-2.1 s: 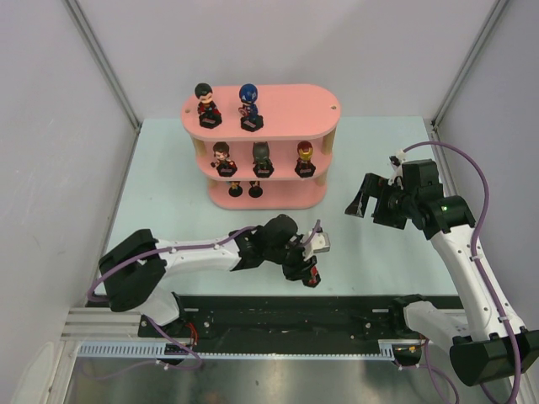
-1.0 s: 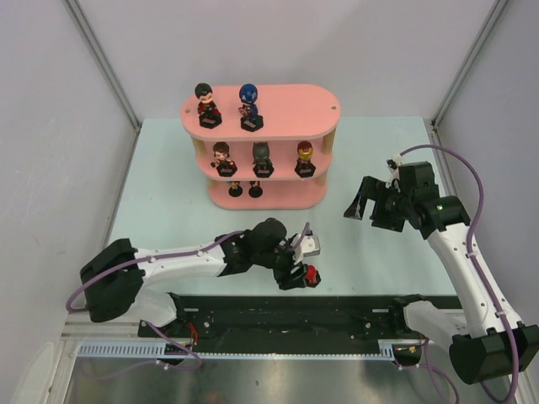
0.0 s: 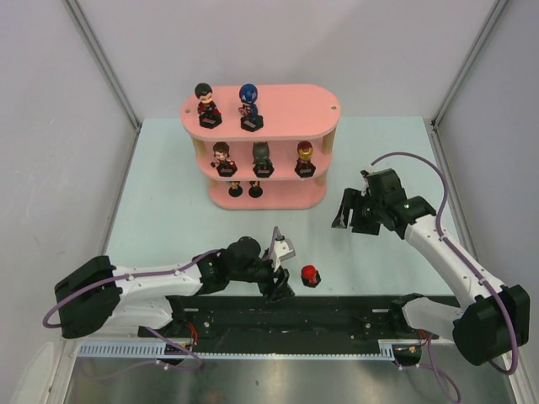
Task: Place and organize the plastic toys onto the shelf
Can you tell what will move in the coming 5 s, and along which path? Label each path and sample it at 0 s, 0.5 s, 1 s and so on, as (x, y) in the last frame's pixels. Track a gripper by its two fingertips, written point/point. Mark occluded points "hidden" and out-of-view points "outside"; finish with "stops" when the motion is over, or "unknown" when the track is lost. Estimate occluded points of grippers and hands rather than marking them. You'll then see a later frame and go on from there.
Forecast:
robot's left gripper: (288, 278)/(294, 294) (295, 284)/(299, 293) (303, 300)/(303, 300) (310, 296)/(310, 296) (309, 288)/(309, 288) (309, 288)/(309, 288) (308, 286)/(308, 286) (308, 284)/(308, 284) stops
robot's right gripper: (333, 225)/(352, 229) (330, 227)/(331, 227) (325, 241)/(325, 241) (320, 250)/(320, 250) (316, 252)/(316, 252) (313, 256)/(313, 256) (313, 263)/(313, 263) (315, 265)/(315, 265) (315, 265)/(315, 265) (316, 264)/(316, 264) (319, 266)/(319, 266)

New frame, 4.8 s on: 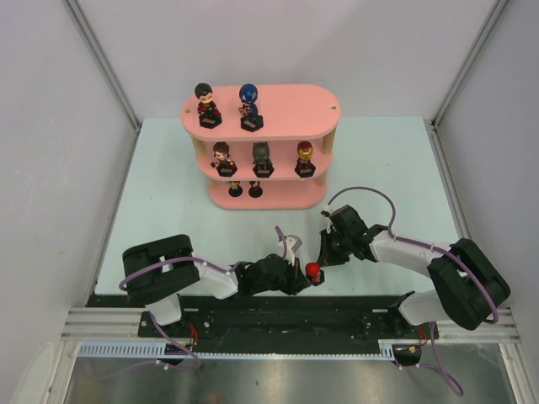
robot's left gripper: (309, 282)/(309, 282) (308, 278)/(308, 278) (306, 273)/(306, 273) (307, 268)/(307, 268) (307, 268)/(307, 268) (307, 267)/(307, 267) (306, 266)/(306, 266) (304, 263)/(304, 263) (267, 255)/(278, 257) (280, 240)/(304, 255) (292, 248)/(316, 264)
robot's right gripper: (317, 265)/(317, 265) (324, 268)/(324, 268) (327, 272)/(327, 272) (326, 278)/(326, 278) (324, 281)/(324, 281) (324, 282)/(324, 282) (322, 282)/(322, 282) (321, 283)/(321, 283) (333, 261)/(333, 261) (340, 247)/(351, 253) (343, 245)/(354, 250)

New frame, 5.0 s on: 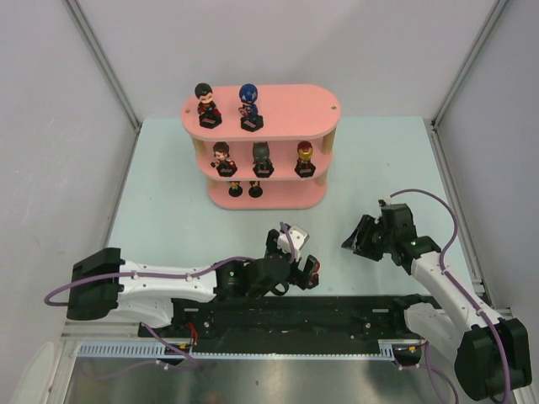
robot's left gripper: (291, 247)/(315, 264) (284, 239)/(311, 255) (262, 236)/(290, 250) (239, 235)/(266, 246) (235, 236)/(263, 247) (227, 237)/(254, 247) (222, 239)/(249, 248) (219, 240)/(246, 249) stops
robot's right gripper: (343, 245)/(354, 250) (350, 235)/(360, 239) (318, 232)/(346, 243) (327, 222)/(356, 238) (329, 222)/(358, 237) (304, 246)/(330, 256) (303, 256)/(324, 264) (305, 261)/(322, 268) (307, 263)/(321, 268) (309, 263)/(319, 267) (320, 238)/(331, 242)

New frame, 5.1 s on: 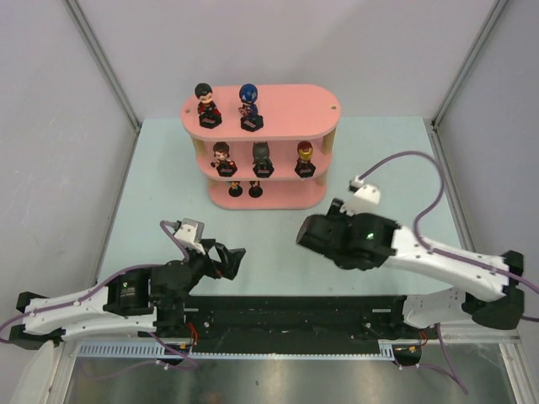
red Spider-Man figurine: hidden (342, 165) hidden hidden (297, 97) (297, 102) stops
robot's right gripper: (328, 222)/(339, 226) (350, 76)/(366, 78) (319, 59)/(335, 56) (311, 73)/(325, 70) (298, 91)/(311, 89) (298, 96)/(311, 94) (296, 97)/(309, 95) (295, 97)/(308, 94) (287, 98)/(313, 94) (280, 90)/(316, 85) (337, 103)/(377, 95)

